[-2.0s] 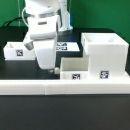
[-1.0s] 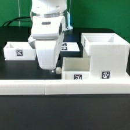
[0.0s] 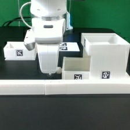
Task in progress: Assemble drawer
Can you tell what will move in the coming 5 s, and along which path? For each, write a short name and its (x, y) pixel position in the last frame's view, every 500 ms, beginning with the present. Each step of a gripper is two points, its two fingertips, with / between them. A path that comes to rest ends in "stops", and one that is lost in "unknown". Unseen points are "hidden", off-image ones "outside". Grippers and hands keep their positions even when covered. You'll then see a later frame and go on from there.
white drawer with knob: (77, 70) (77, 70) (77, 70) (78, 70) (78, 69) (78, 69) (78, 70) (78, 70) (80, 70) (83, 71) (87, 71)
gripper: (50, 74)/(51, 62) (53, 77)/(55, 63) (55, 76)/(55, 63) (58, 75)/(57, 62) (59, 74)/(60, 61) (58, 74)/(60, 61) (58, 73)/(60, 60) (59, 73)/(63, 59) (58, 73)/(63, 59) (62, 72)/(61, 58) (65, 72)/(65, 57)

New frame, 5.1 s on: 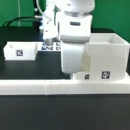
white drawer with knob: (87, 70) (88, 70) (89, 70) (89, 70) (90, 70) (94, 70) (99, 68) (96, 70) stops
gripper: (67, 72)/(67, 58) (58, 71)/(57, 57) (63, 70)/(62, 56) (63, 68)/(65, 54) (63, 69)/(64, 54) (70, 70)/(70, 55) (72, 69)/(74, 54) (63, 67)/(63, 52) (50, 52)/(53, 41) (45, 51)/(50, 40) (37, 47)/(50, 40)

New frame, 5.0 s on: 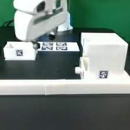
white drawer with knob: (21, 51) (21, 51) (21, 51) (21, 51) (21, 51) (21, 51) (21, 51) (23, 51) (29, 51) (38, 50) (46, 50)
gripper: (37, 47)/(50, 40) (31, 38)/(49, 35) (31, 39)/(51, 38) (22, 44)/(41, 43) (23, 46)/(41, 45) (26, 52)/(43, 51) (29, 53)/(41, 52) (34, 52)/(36, 52) (35, 52)/(36, 52) (43, 47)/(44, 47) (58, 49)/(59, 49)

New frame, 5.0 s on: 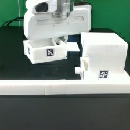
white drawer with knob: (46, 50) (50, 52) (57, 54) (62, 54) (65, 54) (65, 54) (65, 55) (65, 56) (67, 56) (70, 57) (70, 57)
gripper: (58, 49)/(59, 49) (57, 50)/(58, 50) (59, 50)/(60, 49) (56, 51)/(55, 50) (56, 51)/(56, 51) (58, 51)/(58, 50) (58, 52)/(58, 52) (59, 53)/(59, 53) (60, 53)/(60, 52) (63, 54)/(63, 53) (63, 54)/(63, 54)

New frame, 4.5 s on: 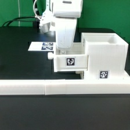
white drawer with knob: (70, 57) (70, 57) (70, 57) (70, 57) (71, 57) (72, 57) (73, 58) (72, 58) (76, 58) stops
gripper: (63, 54)/(63, 53) (63, 54)/(63, 54) (63, 54)/(63, 54) (63, 54)/(63, 53) (63, 54)/(63, 53) (63, 54)/(63, 54) (65, 55)/(65, 54) (65, 55)/(65, 55) (68, 56)/(68, 55) (68, 56)/(68, 54) (68, 46)/(67, 38)

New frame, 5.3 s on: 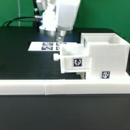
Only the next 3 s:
white drawer with knob: (76, 58) (76, 58) (76, 58) (78, 58) (83, 57) (85, 57) (100, 57)
gripper: (58, 40)/(57, 33) (48, 42)/(47, 33) (42, 52)/(41, 43) (44, 59)/(43, 48) (57, 60)/(57, 48) (59, 61)/(58, 49) (73, 60)/(72, 48)

